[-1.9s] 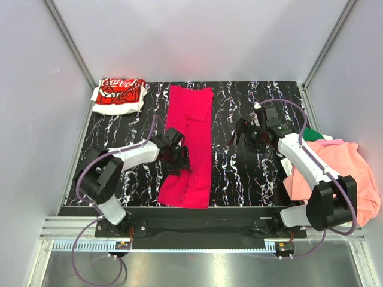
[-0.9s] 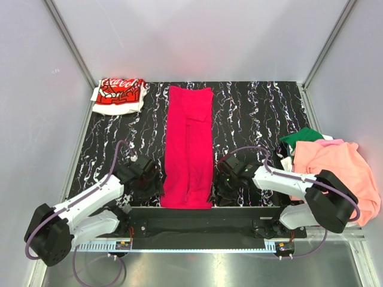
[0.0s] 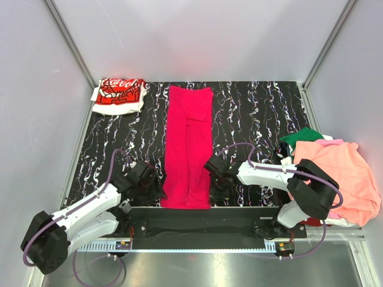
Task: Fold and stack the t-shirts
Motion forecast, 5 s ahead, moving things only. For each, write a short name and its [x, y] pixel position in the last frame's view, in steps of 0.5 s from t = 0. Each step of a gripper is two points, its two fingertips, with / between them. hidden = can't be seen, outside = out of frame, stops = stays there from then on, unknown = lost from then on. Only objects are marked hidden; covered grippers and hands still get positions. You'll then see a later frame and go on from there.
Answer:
crimson t-shirt: [189, 148] [189, 148] [189, 146] [190, 129] [190, 126] [190, 124] [190, 124] [190, 124] [190, 124] [190, 125] [190, 127]
robot's left gripper: [156, 202]/[167, 197] [166, 201]/[166, 201] [167, 189]/[167, 189] [171, 149]/[171, 149] [169, 132]/[169, 132] [170, 126]/[170, 126] [167, 121]/[172, 119] [152, 121]/[159, 116] [159, 159]/[167, 155] [167, 159]/[173, 154] [171, 158]/[171, 158]
robot's right gripper: [211, 204]/[211, 204] [212, 203]/[212, 203] [211, 194]/[211, 194] [211, 145]/[211, 145] [212, 129]/[212, 129] [211, 124]/[211, 124] [204, 116]/[213, 119] [219, 112]/[229, 118] [213, 156]/[223, 160] [212, 155]/[218, 158] [214, 157]/[214, 157]

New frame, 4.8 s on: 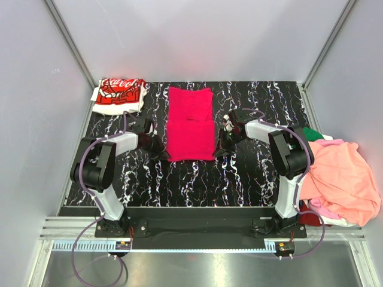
crimson t-shirt: [190, 125] [191, 132] [193, 141] [195, 148] [196, 141] [196, 138] [195, 134] [195, 134] [195, 134] [193, 137] [193, 137]
robot's left gripper: [170, 158]/[171, 158] [169, 164]/[169, 164] [169, 182]/[169, 182] [168, 171]/[168, 171] [172, 144]/[172, 144] [172, 128]/[172, 128] [166, 111]/[178, 101] [161, 120]/[174, 111] [167, 121]/[177, 115] [174, 121]/[182, 117] [168, 125]/[182, 119]
robot's right gripper: [214, 156]/[214, 157] [217, 162]/[217, 162] [223, 181]/[223, 181] [225, 170]/[225, 170] [225, 139]/[225, 139] [222, 122]/[222, 122] [213, 100]/[224, 105] [219, 122]/[229, 127] [220, 134]/[222, 135] [215, 148]/[215, 148] [219, 148]/[229, 151]

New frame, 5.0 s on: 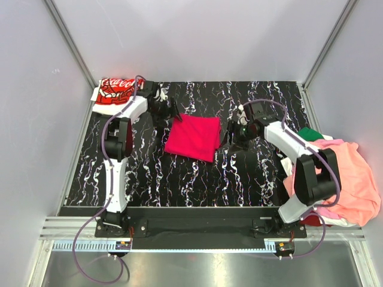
crimson t-shirt: [193, 137] [195, 137] [195, 137] [154, 111] [145, 103] [134, 91] [124, 82] [122, 85] [121, 91] stops
robot's left gripper: [168, 126]/[182, 120] [178, 122]/[186, 118] [183, 120]/[183, 120] [145, 93]/[145, 93] [136, 81]/[137, 81] [122, 66]/[122, 66] [110, 61]/[111, 61] [109, 70]/[110, 69] [92, 72]/[106, 65] [86, 78]/[100, 68] [88, 94]/[96, 81]
robot's right gripper: [220, 149]/[230, 152] [226, 164]/[236, 168] [219, 173]/[228, 177] [205, 179]/[212, 180] [205, 179]/[211, 180] [204, 178]/[211, 180] stops

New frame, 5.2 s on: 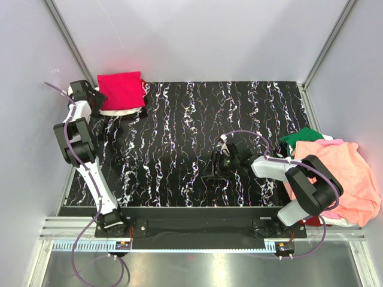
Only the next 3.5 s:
robot's left gripper: [99, 111]/[105, 99] [103, 107]/[105, 103] [98, 94]/[98, 94] [94, 99]/[97, 96] [93, 104]/[101, 94] [125, 114]/[136, 106] [145, 145]/[164, 143] [120, 152]/[142, 151]
robot's right gripper: [203, 176]/[209, 178] [203, 176]/[209, 178] [203, 176]/[209, 178] [203, 176]/[209, 178] [203, 176]/[209, 178] [210, 163]/[225, 165] [232, 159]/[251, 161] [236, 161]/[255, 164]

